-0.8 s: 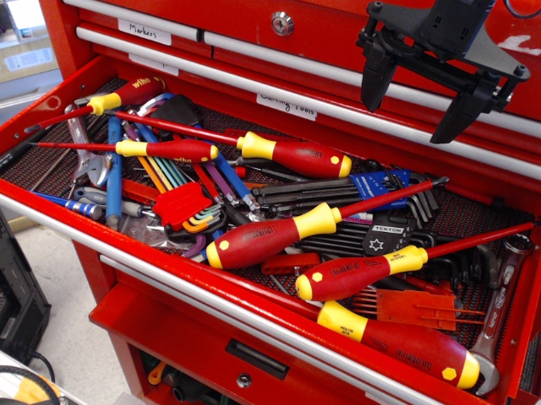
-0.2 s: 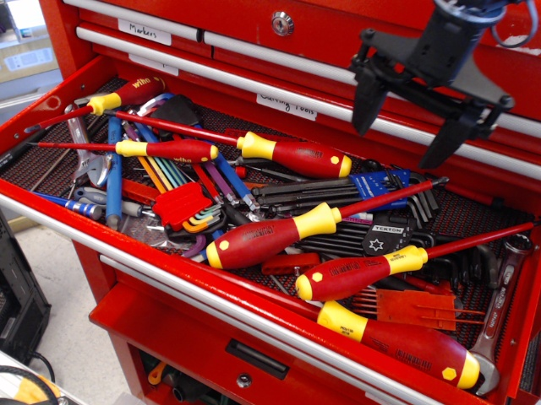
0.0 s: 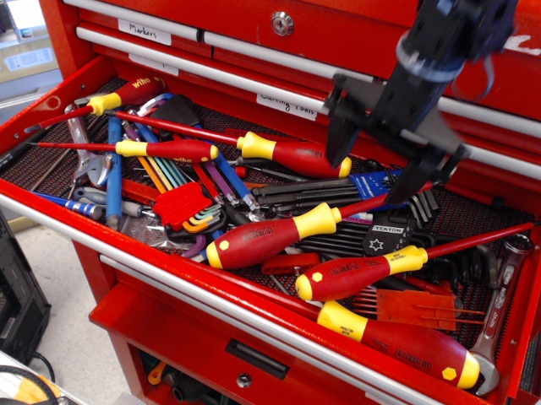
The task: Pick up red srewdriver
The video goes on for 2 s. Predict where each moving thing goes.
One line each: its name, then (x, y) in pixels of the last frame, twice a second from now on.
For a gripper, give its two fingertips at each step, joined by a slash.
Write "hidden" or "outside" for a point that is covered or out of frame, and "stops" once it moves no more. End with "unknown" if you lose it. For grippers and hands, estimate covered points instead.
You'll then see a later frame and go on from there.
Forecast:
black robot gripper: (333, 166)/(390, 203) (296, 183)/(344, 224) (265, 197)/(306, 242) (259, 209)/(298, 250) (270, 212)/(303, 246)

